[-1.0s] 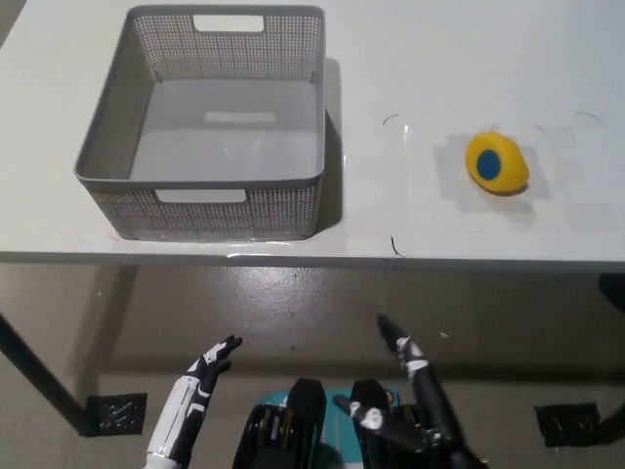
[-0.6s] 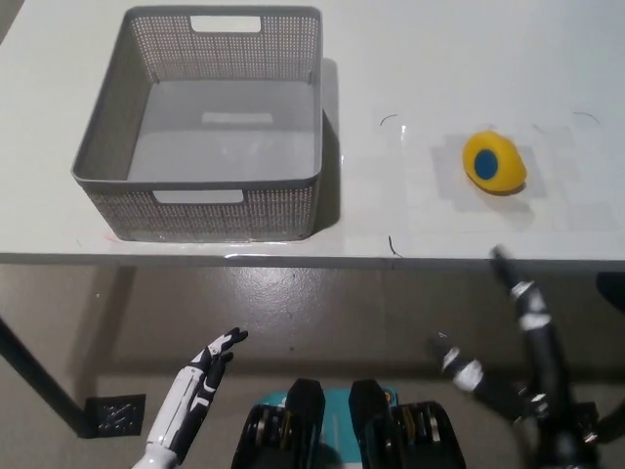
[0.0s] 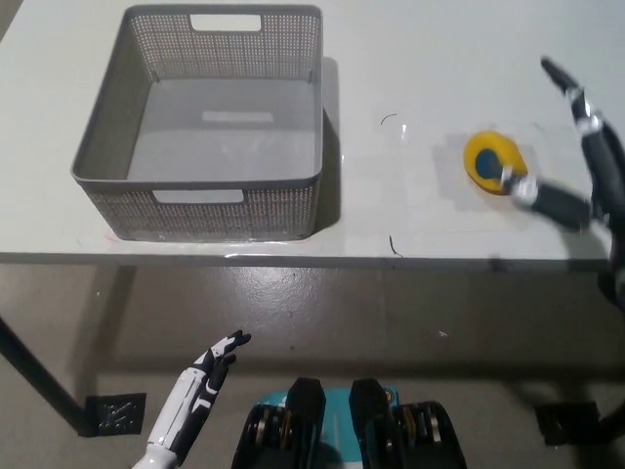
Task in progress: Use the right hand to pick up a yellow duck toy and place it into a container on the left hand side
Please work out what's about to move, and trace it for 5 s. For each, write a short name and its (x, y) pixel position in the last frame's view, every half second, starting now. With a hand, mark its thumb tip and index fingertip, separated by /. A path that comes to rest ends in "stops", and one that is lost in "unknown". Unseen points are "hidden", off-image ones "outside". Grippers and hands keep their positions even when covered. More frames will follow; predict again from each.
yellow duck toy: (496, 163) (499, 160) (499, 160) (499, 160) (499, 160) (499, 160) (499, 160) (499, 158) (503, 148) (506, 115) (470, 34)
left robot hand: (234, 357)/(241, 331) (237, 362)/(244, 337) (238, 370)/(247, 346) (233, 386)/(245, 352) (228, 385)/(241, 350) (227, 379)/(240, 344) (228, 374)/(241, 339) (229, 370)/(242, 334) (229, 369)/(242, 333) (229, 375)/(242, 339) (230, 399)/(243, 365)
right robot hand: (485, 163)/(544, 60) (468, 82)/(503, 13) (463, 103)/(498, 48) (470, 139)/(503, 89) (473, 162)/(503, 115) (472, 172)/(503, 125) (469, 182)/(501, 132) (472, 183)/(502, 131) (485, 169)/(505, 121) (488, 136)/(510, 86) (448, 54)/(478, 2)

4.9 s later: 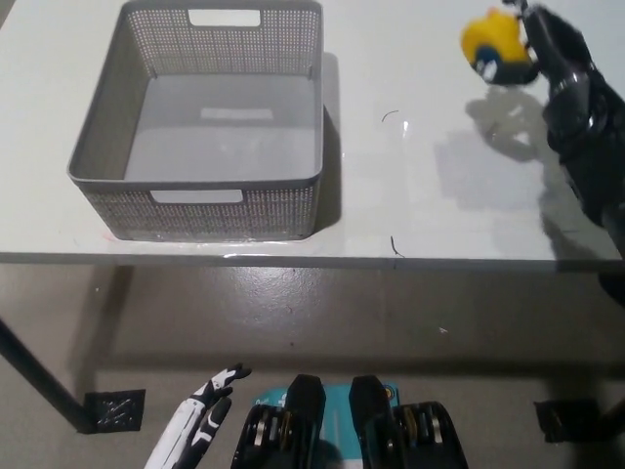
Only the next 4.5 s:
yellow duck toy: (494, 42) (371, 0) (230, 0) (189, 48) (173, 125) (169, 142) (172, 143) (179, 136) stops
left robot hand: (228, 399)/(241, 364) (236, 402)/(248, 368) (247, 397)/(258, 363) (254, 398)/(264, 362) (256, 401)/(265, 363) (258, 402)/(266, 366) (257, 402)/(264, 368) (252, 398)/(260, 363) (239, 385)/(249, 351) (237, 375)/(247, 341)
right robot hand: (474, 64)/(503, 2) (345, 10)/(376, 0) (206, 17)/(229, 0) (155, 28)/(183, 0) (193, 50)/(219, 0) (281, 42)/(333, 0) (373, 123)/(422, 55) (413, 346)/(472, 259) (379, 418)/(436, 338) (359, 416)/(410, 342)

